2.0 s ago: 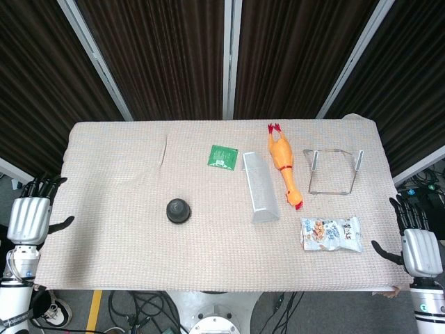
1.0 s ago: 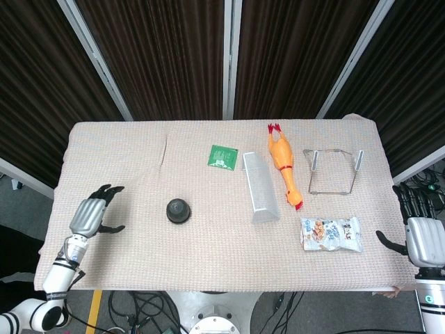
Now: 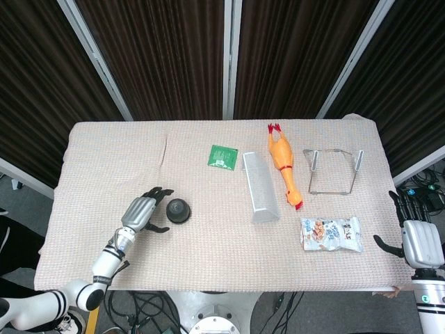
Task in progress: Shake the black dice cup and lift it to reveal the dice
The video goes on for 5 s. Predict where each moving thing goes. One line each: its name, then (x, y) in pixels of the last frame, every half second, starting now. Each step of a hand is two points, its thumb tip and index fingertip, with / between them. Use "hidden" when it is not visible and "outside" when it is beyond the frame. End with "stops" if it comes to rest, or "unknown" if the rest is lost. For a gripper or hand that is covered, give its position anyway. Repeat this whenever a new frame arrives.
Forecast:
black dice cup cover: (178, 209) (178, 209) (178, 209) (177, 208) (174, 203) (158, 188) (147, 159) (141, 165) (138, 148) (150, 162) (182, 191)
black round tray with white dice: (179, 212) (179, 212) (179, 212) (178, 211) (175, 206) (160, 191) (149, 161) (142, 167) (140, 150) (152, 164) (184, 193)
left robot hand: (169, 228)/(174, 191) (177, 229)/(183, 193) (180, 228)/(185, 191) (180, 223)/(185, 191) (177, 219)/(181, 191) (162, 203)/(164, 176) (154, 175)/(153, 144) (147, 181)/(146, 151) (147, 165)/(143, 132) (156, 178)/(157, 146) (183, 208)/(192, 177)
right robot hand: (374, 235)/(389, 191) (377, 236)/(392, 192) (378, 237)/(395, 193) (379, 237)/(395, 194) (380, 238)/(396, 194) (379, 239)/(396, 195) (378, 240)/(396, 197) (377, 241)/(393, 199) stops

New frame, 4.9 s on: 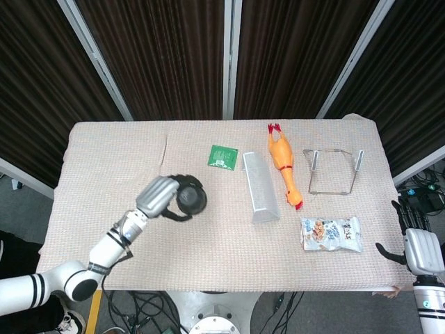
black dice cup cover: (191, 199) (149, 157) (182, 190) (166, 177) (187, 202) (152, 166) (187, 205) (181, 191) (153, 167) (172, 202) (165, 202)
black round tray with white dice: (192, 201) (151, 159) (183, 192) (167, 180) (189, 205) (153, 169) (189, 208) (183, 193) (155, 170) (173, 205) (166, 204)
left robot hand: (191, 216)/(202, 185) (152, 173)/(155, 143) (181, 207)/(191, 177) (167, 194)/(173, 163) (188, 220)/(197, 189) (156, 183)/(157, 153) (188, 223)/(198, 193) (183, 209)/(191, 178) (159, 184)/(159, 154) (174, 218)/(179, 190) (167, 217)/(170, 187)

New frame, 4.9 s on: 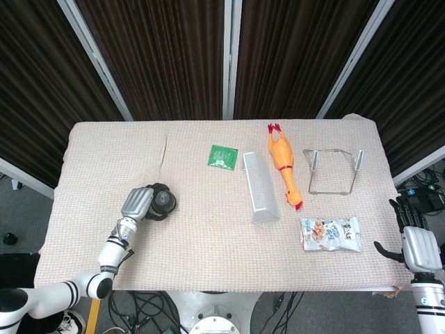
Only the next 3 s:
black dice cup cover: (163, 200) (170, 207) (170, 207) (171, 207) (164, 190) (147, 177) (147, 182)
black round tray with white dice: (164, 203) (171, 209) stops
left robot hand: (166, 216)/(169, 189) (171, 221)/(175, 182) (170, 221)/(175, 180) (168, 219)/(177, 182) (163, 204)/(170, 166) (150, 193)/(147, 157) (138, 195)/(136, 155)

